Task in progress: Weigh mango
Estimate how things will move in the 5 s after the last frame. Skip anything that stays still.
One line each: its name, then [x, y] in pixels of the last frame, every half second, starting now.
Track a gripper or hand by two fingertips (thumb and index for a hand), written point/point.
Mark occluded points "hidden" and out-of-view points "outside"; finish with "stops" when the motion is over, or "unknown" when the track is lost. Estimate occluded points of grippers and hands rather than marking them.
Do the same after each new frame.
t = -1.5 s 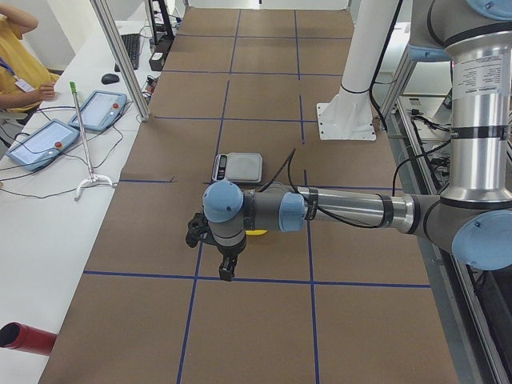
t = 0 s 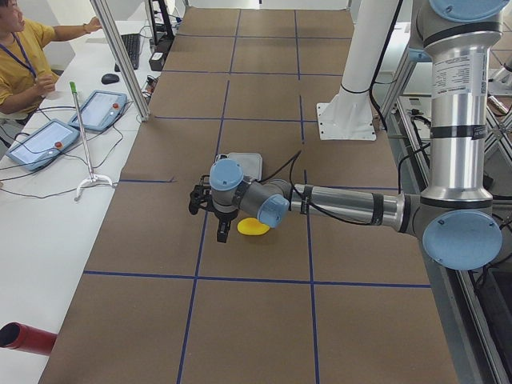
yellow mango: [254, 226] [254, 226] [254, 224] [254, 218] [254, 212] [252, 198] [248, 171] [246, 158] stops
black robot gripper: [222, 242]/[225, 231] [238, 237]/[241, 226] [249, 232]/[251, 220] [251, 226]/[252, 215] [253, 221]/[254, 210] [252, 207]/[253, 196] [248, 178]/[249, 169] [244, 166]/[244, 158] [231, 169]/[232, 161] [218, 173]/[220, 165] [209, 183]/[212, 175]
human hand on the left: [48, 75]/[55, 80] [73, 66]/[79, 71] [88, 61]/[95, 65] stops
human hand on the right: [98, 20]/[104, 24] [92, 45]/[98, 49] [87, 60]/[95, 64] stops

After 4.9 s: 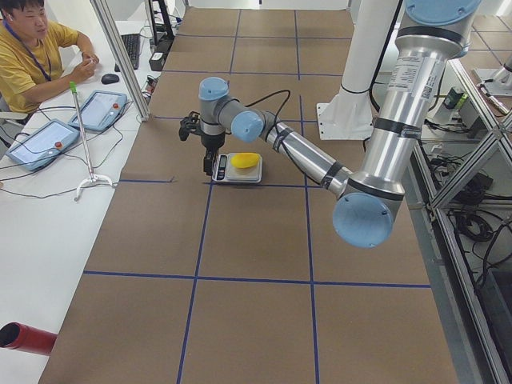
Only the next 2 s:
black robot gripper: [208, 175]/[210, 167] [213, 207]/[215, 199] [218, 240]/[221, 230] [222, 271]/[226, 261] [222, 271]/[226, 261]

